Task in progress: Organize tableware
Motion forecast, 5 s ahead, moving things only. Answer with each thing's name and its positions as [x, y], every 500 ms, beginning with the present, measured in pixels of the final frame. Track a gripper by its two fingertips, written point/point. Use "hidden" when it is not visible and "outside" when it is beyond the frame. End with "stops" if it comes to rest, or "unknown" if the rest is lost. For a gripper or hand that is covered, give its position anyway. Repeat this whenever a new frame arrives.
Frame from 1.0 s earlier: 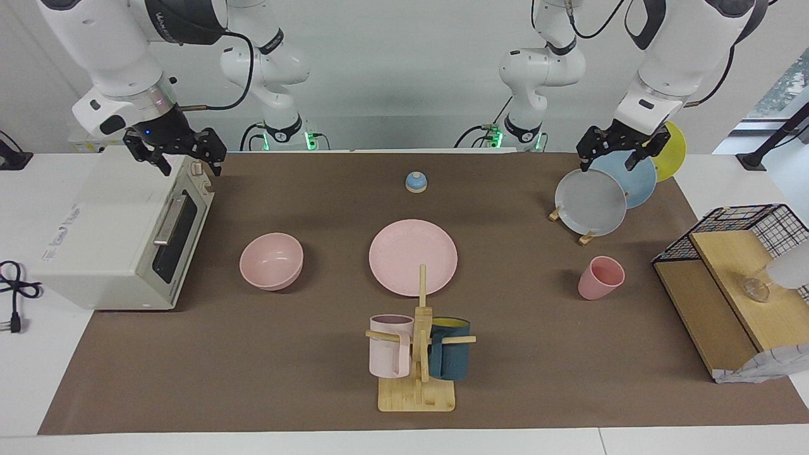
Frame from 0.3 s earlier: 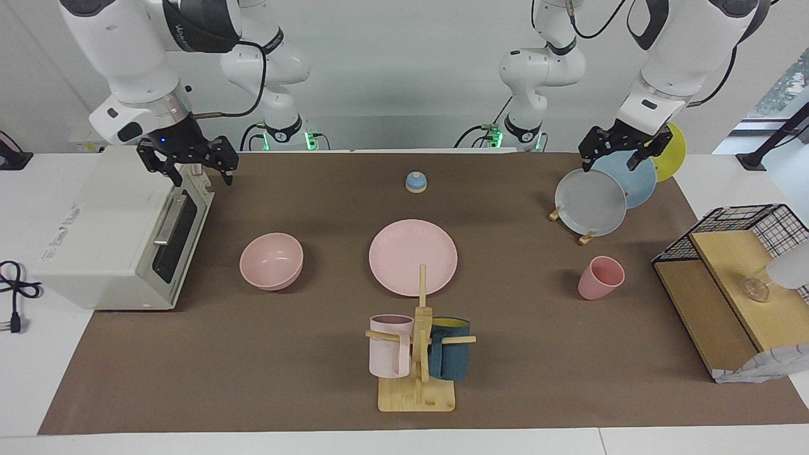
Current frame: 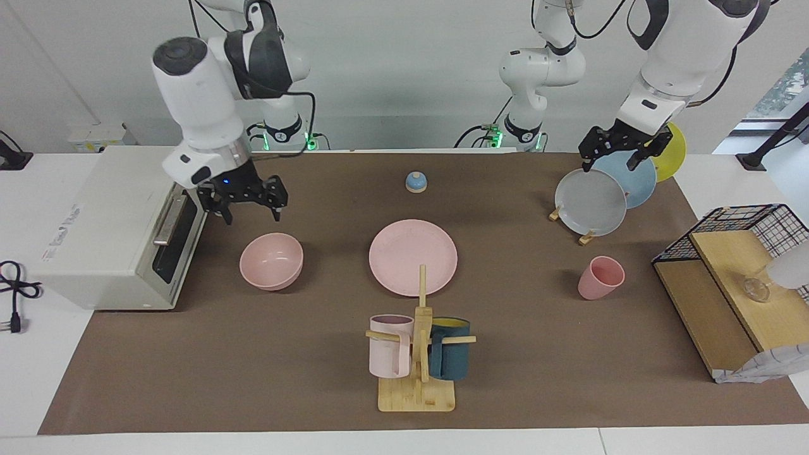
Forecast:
pink bowl: [271, 260] [271, 260] [271, 260] [272, 262] [304, 252] [367, 243] [403, 247] [410, 246] stops
robot's left gripper: [588, 169]/[630, 167] [588, 169]/[630, 167] [588, 169]/[630, 167] [588, 169]/[630, 167] [588, 169]/[630, 167] [587, 169]/[629, 167] [584, 204]/[624, 202] [575, 274]/[611, 272] [571, 277]/[605, 274] [589, 279]/[594, 279] [582, 261]/[583, 261]
robot's right gripper: [232, 222]/[276, 219] [284, 260]/[322, 255] [292, 260]/[318, 257] [301, 264]/[309, 263] [317, 254]/[319, 254] [416, 241]/[418, 241] [430, 250]/[432, 250] [437, 245]/[439, 245] [431, 248]/[445, 248] [360, 240]/[380, 240] [208, 194]/[254, 193]

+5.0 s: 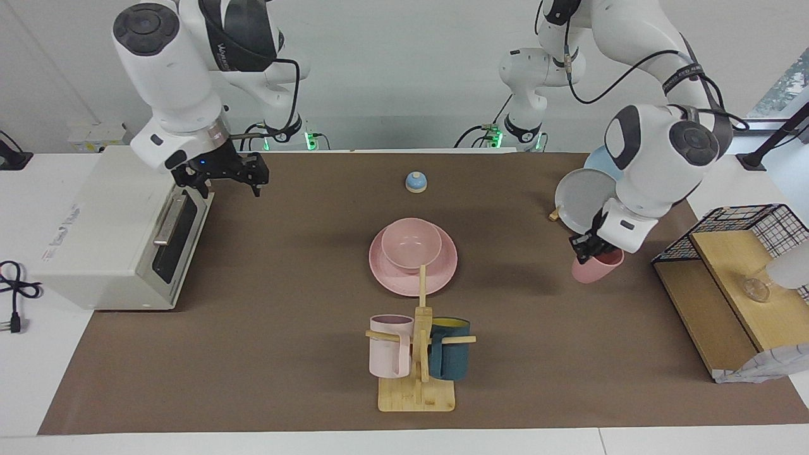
pink cup: [597, 262] [472, 222] [422, 238] [417, 243] [416, 248] [413, 248] [406, 245] stops
robot's left gripper: [582, 261]/[583, 261] [454, 221]/[456, 220] [405, 240]/[406, 240] [403, 246]/[404, 245] [403, 253]/[404, 253] [399, 257]/[413, 252] [447, 233]/[482, 218] [569, 187]/[606, 175] [594, 178]/[632, 169] [612, 169]/[651, 163] [602, 166]/[641, 161]
robot's right gripper: [208, 194]/[254, 193] [182, 183]/[228, 182] [170, 181]/[215, 181] [163, 182]/[208, 182] [157, 181]/[202, 181] [154, 180]/[199, 180] [156, 174]/[201, 174] stops

